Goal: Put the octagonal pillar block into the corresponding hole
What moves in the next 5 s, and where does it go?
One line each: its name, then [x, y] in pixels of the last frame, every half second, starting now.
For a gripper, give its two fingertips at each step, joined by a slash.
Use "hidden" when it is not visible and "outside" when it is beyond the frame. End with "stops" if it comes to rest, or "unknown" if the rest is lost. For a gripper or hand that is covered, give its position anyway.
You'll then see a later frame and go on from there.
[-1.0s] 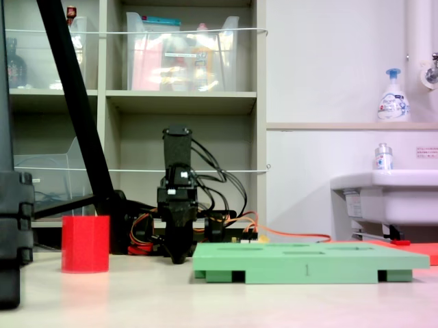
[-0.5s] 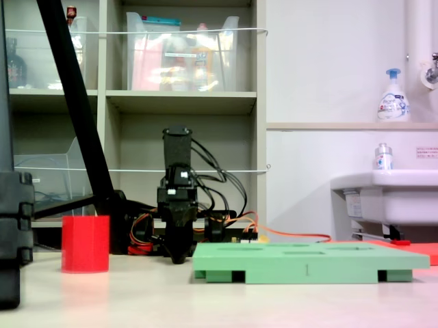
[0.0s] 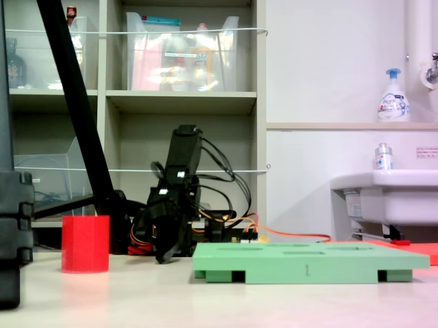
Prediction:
red octagonal pillar block: [86, 244] [86, 244] [86, 244] [86, 244] [86, 244] [86, 244] [89, 243] [97, 237] [147, 199] [241, 191] [276, 205]
black robot gripper: [160, 262]/[166, 262] [118, 223]/[158, 236] [110, 192]/[162, 201] [79, 181]/[148, 212] [52, 210]/[128, 233] [46, 225]/[120, 246] [56, 229]/[118, 240] [71, 222]/[127, 231] [124, 185]/[179, 193] [216, 179]/[268, 183] [252, 195]/[302, 196]

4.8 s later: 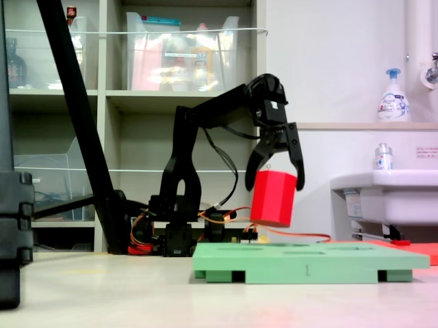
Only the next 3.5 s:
red octagonal pillar block: [273, 199] [280, 215] [288, 217] [291, 224] [290, 233] [289, 242] stops
black robot gripper: [249, 189]/[299, 189] [256, 204]/[306, 207] [263, 207]/[314, 209] [262, 206]/[317, 212] [254, 201]/[318, 216] [246, 196]/[319, 221] [200, 170]/[248, 200] [153, 144]/[177, 179]

